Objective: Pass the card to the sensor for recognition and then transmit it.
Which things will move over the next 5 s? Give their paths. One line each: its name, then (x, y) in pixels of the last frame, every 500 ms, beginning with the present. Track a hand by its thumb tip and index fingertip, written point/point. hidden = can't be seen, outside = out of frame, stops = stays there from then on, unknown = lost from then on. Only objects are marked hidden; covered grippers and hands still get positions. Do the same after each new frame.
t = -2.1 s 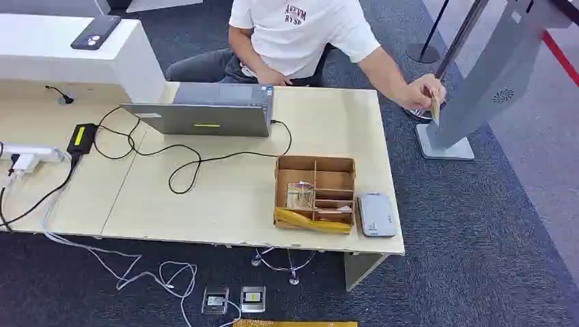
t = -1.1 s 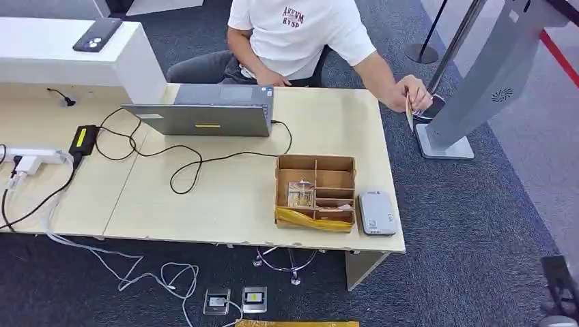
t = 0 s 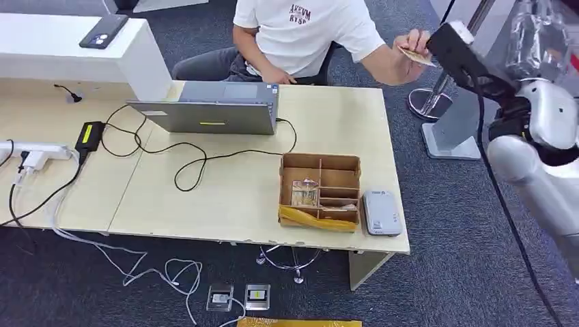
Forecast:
yellow printed card: (417, 58) (357, 79) (345, 100) (338, 112) hidden hidden (399, 162) (404, 170) (398, 183) (388, 194) (383, 201)
five-fingered robot hand: (500, 65)/(519, 4) (350, 97)/(356, 29) (339, 109)/(346, 46) (337, 111)/(339, 71) (342, 109)/(338, 97) (354, 127)/(349, 117) (384, 158)/(379, 149) (401, 179)/(395, 171) (395, 192)/(390, 183) (386, 202)/(380, 195) (381, 209)/(375, 202)
human hand on the right: (405, 54)/(402, 47) (354, 70)/(349, 70) (338, 92)/(333, 94) (332, 103)/(326, 107) (324, 103)/(317, 103) (305, 108)/(296, 106) (300, 113)/(291, 112) (298, 116)/(289, 115) stops

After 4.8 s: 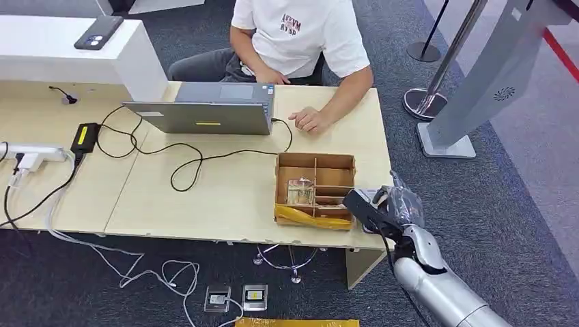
yellow printed card: (383, 200) (384, 204) (387, 205) (391, 187) (394, 139) (363, 102) hidden hidden (324, 131) (320, 134) (318, 136)
five-fingered robot hand: (381, 208)/(375, 201) (381, 211)/(376, 204) (384, 212)/(378, 205) (389, 195)/(383, 187) (393, 146)/(386, 137) (364, 109)/(357, 98) (346, 107)/(340, 96) (337, 116)/(337, 74) (317, 150)/(316, 93) (306, 197)/(305, 143) (312, 216)/(314, 162)
human hand on the right: (298, 117)/(289, 117) (298, 118)/(289, 118) (298, 119)/(289, 119) (298, 120)/(290, 121) (316, 116)/(318, 129) (345, 101)/(349, 109) (335, 103)/(334, 110) (334, 113)/(336, 120) (328, 123)/(334, 131) (327, 141)/(332, 149) (329, 149)/(334, 156)

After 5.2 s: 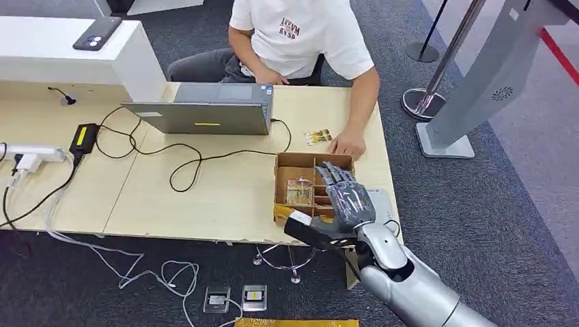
dark patterned card: (335, 206) (335, 206) (335, 206) (335, 206) (335, 206) (334, 200) (334, 192) (338, 165) (343, 138) (341, 115) (328, 98)
five-fingered robot hand: (315, 221)/(317, 167) (318, 224)/(321, 170) (325, 225)/(330, 174) (330, 221)/(332, 178) (335, 216)/(333, 198) (338, 207)/(335, 194) (342, 197)/(338, 183) (345, 169)/(341, 155) (349, 141)/(345, 127) (347, 118)/(345, 98) (337, 102)/(342, 66)
human hand on the right: (329, 149)/(334, 156) (329, 149)/(334, 156) (330, 150)/(335, 156) (330, 150)/(335, 156) (329, 150)/(335, 156) (330, 150)/(335, 156) (330, 150)/(335, 156) (333, 142)/(337, 149) (335, 135)/(339, 141) (338, 118)/(342, 125) (342, 87)/(346, 96)

